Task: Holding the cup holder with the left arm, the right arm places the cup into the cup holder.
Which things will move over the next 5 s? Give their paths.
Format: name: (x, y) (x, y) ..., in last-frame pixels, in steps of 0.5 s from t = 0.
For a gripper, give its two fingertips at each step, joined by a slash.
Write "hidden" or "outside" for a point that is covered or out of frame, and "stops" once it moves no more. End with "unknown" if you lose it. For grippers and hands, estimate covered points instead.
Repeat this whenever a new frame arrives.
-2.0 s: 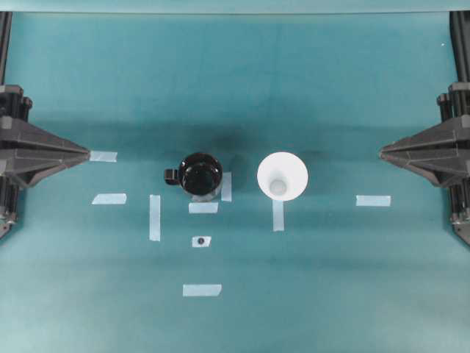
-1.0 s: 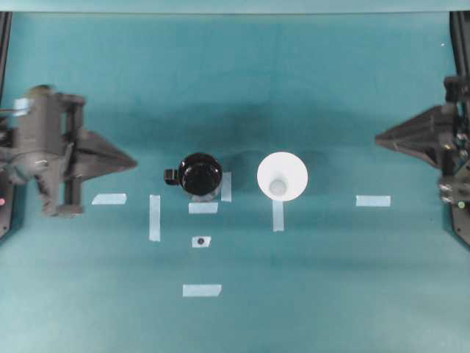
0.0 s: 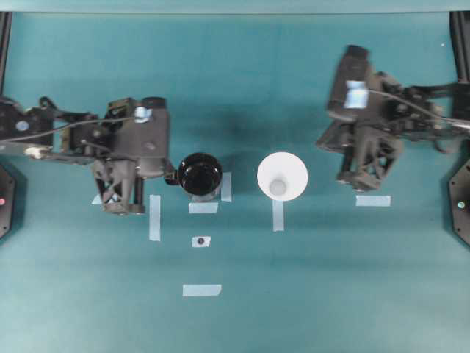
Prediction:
black cup holder with handle: (198, 176) (198, 176) (198, 176) (198, 176) (198, 176) (198, 176) (198, 176) (199, 175) (202, 174) (212, 168) (222, 162)
white paper cup: (282, 176) (282, 176) (282, 176) (282, 176) (282, 176) (282, 176) (282, 176) (282, 177) (283, 176) (286, 163) (288, 149)
robot's left gripper: (174, 169)/(174, 171) (175, 169)/(175, 171) (173, 164)/(172, 177) (173, 156)/(171, 202) (179, 157)/(177, 202) (179, 155)/(178, 199) (179, 156)/(178, 199) (180, 172)/(180, 182) (181, 172)/(181, 182) (183, 168)/(183, 178) (200, 160)/(200, 171)
robot's right gripper: (318, 145)/(319, 145) (302, 150)/(302, 149) (296, 158)/(300, 139) (288, 173)/(297, 129) (281, 177)/(289, 134) (281, 180)/(288, 137) (281, 179)/(289, 139) (283, 163)/(284, 158) (282, 164)/(282, 161) (282, 159)/(282, 158) (286, 131)/(286, 129)

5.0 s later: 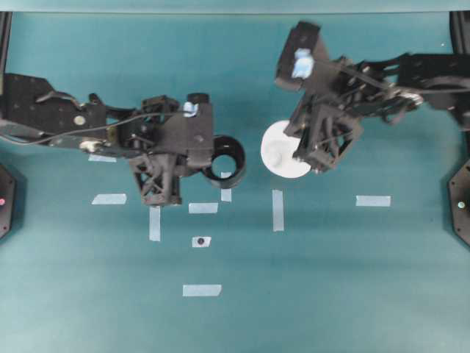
black cup holder with handle: (222, 162) (236, 161) (249, 162) (253, 163) (254, 167) (253, 170) (251, 172) (251, 168) (253, 176) stops
white paper cup: (288, 149) (291, 140) (291, 139) (278, 148) (265, 162) (260, 167) (257, 169) (256, 165) (256, 174) stops
robot's left gripper: (200, 160)/(200, 171) (221, 160)/(221, 171) (237, 157)/(236, 168) (237, 158)/(236, 169) (237, 160)/(236, 171) (234, 165)/(233, 176) (233, 166)/(232, 176) (233, 166)/(232, 177) (233, 171)/(232, 181) stops
robot's right gripper: (286, 131)/(286, 130) (288, 105)/(289, 103) (292, 114)/(293, 112) (277, 128)/(278, 126) (264, 145)/(265, 143) (259, 148)/(260, 146) (259, 148)/(260, 147) (252, 167)/(265, 137) (254, 163)/(271, 125) (263, 161)/(279, 122) (263, 159)/(279, 120)

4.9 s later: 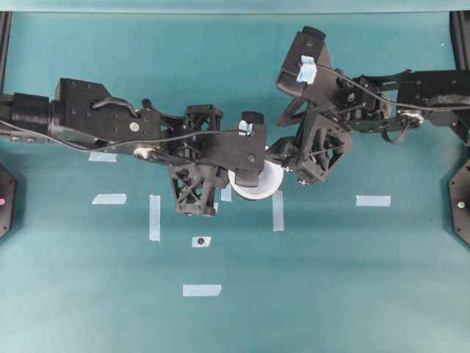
black cup holder with handle: (253, 176) (253, 179) (252, 182) (250, 183) stops
robot's left gripper: (234, 170)/(233, 181) (234, 174)/(233, 185) (234, 177)/(234, 187) (231, 180)/(230, 190) (231, 180)/(230, 190) (229, 175)/(228, 196) (230, 166)/(227, 206) (225, 163)/(222, 204) (223, 159)/(221, 201) (218, 159)/(215, 201) (218, 159)/(216, 201)
robot's right gripper: (263, 159)/(280, 120) (264, 160)/(281, 121) (267, 163)/(283, 124) (268, 163)/(284, 124) (267, 163)/(284, 125) (267, 163)/(284, 125) (268, 164)/(285, 126) stops

